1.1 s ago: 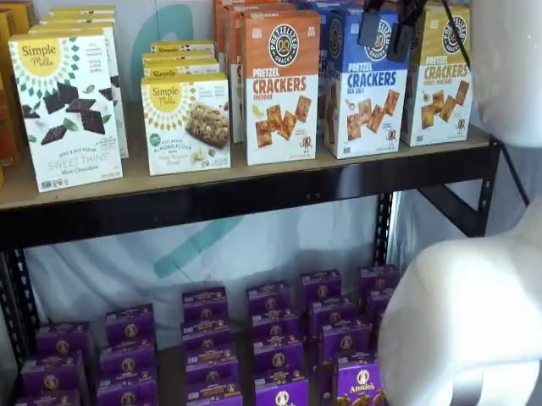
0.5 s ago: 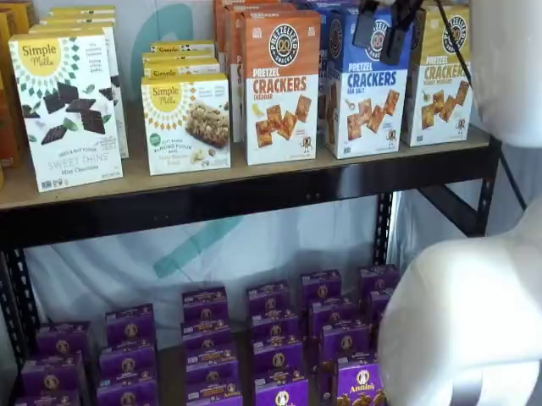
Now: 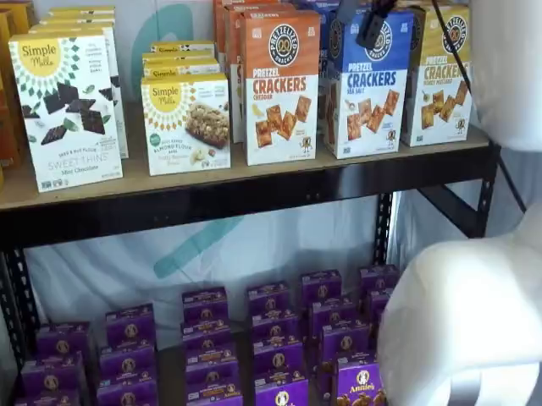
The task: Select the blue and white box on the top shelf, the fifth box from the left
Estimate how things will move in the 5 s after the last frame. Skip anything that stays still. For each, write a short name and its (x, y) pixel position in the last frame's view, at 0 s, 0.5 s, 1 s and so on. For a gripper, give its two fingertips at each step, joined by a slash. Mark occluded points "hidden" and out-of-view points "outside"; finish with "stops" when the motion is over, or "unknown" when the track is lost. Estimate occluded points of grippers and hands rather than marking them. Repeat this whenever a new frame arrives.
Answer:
black two-finger gripper: (345, 21)/(365, 47) (345, 3)/(357, 29) (349, 1)/(361, 21) (351, 4)/(364, 26) (354, 11)/(367, 32) (356, 17)/(370, 38) (356, 25)/(369, 43) (355, 33)/(366, 48) (356, 37)/(365, 50) (357, 37)/(366, 49) (364, 36)/(372, 48)

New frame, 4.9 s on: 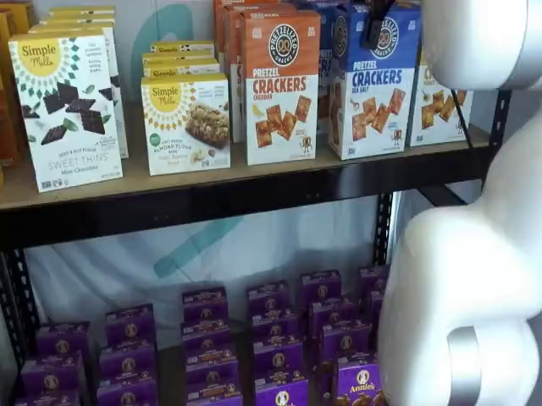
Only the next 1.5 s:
blue and white pretzel crackers box: (373, 79) (387, 88) (401, 117) (404, 144)
black two-finger gripper: (361, 36)/(369, 47) (375, 43)/(384, 55) (387, 71)/(397, 85) (390, 97)/(400, 113)

